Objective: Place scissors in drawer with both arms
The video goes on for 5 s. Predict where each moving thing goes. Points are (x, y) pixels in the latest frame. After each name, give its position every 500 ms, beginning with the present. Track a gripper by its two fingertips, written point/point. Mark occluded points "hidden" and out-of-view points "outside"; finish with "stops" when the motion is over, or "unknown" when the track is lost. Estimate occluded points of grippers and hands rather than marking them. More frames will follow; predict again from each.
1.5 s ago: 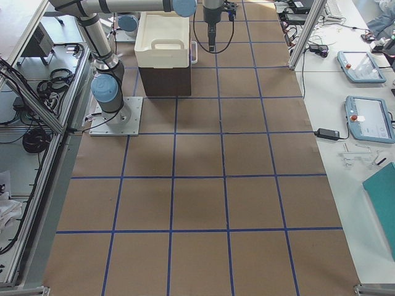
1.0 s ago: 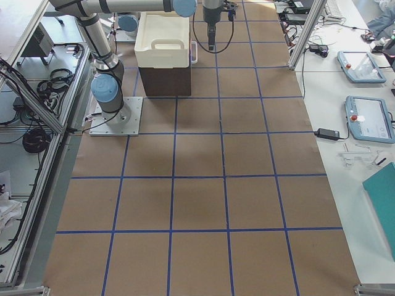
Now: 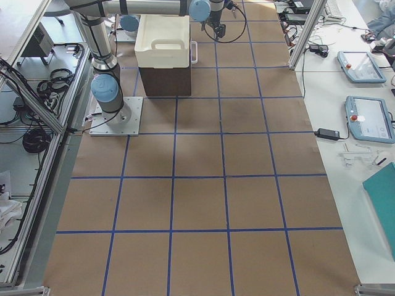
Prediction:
robot's left gripper: outside outside outside outside outside (237, 0)/(227, 3) (240, 4)/(230, 7) (241, 7)/(231, 9) (240, 10)/(231, 12) stops
robot's right gripper: (203, 31)/(216, 41) (199, 41)/(214, 45) (197, 47)/(212, 49) (197, 51)/(211, 53) (197, 53)/(210, 55) (196, 51)/(209, 54) (197, 52)/(209, 57) (195, 54)/(206, 59) (195, 51)/(207, 57) (193, 50)/(204, 56) (193, 54)/(203, 59)

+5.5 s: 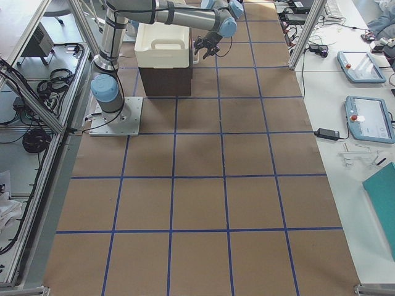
wooden drawer with white handle: (176, 57) (185, 57) (195, 56) (204, 56) (210, 56) stops
orange-handled scissors: hidden hidden hidden hidden hidden hidden hidden hidden (208, 39) (205, 42) (201, 46)
robot's left gripper: (237, 11)/(233, 12) (238, 10)/(234, 11) (238, 7)/(235, 7) (239, 3)/(235, 4) (239, 4)/(234, 5) (234, 10)/(230, 10) (226, 19)/(222, 20) (218, 29)/(214, 30) (211, 38)/(207, 39) (207, 43)/(202, 44) (204, 46)/(199, 47)
robot's right gripper: (195, 55)/(203, 59) (201, 54)/(208, 57) (213, 55)/(219, 57) (225, 55)/(232, 56) (230, 56)/(237, 56) (231, 49)/(242, 49) (229, 46)/(246, 49) (222, 47)/(237, 55) (221, 38)/(225, 50) (221, 32)/(220, 45) (220, 32)/(220, 45)

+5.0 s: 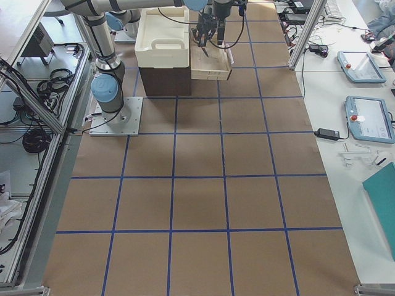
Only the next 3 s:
robot's left gripper: (204, 46)/(199, 47) (209, 42)/(195, 43) (210, 29)/(198, 33) (215, 8)/(208, 14) outside outside outside

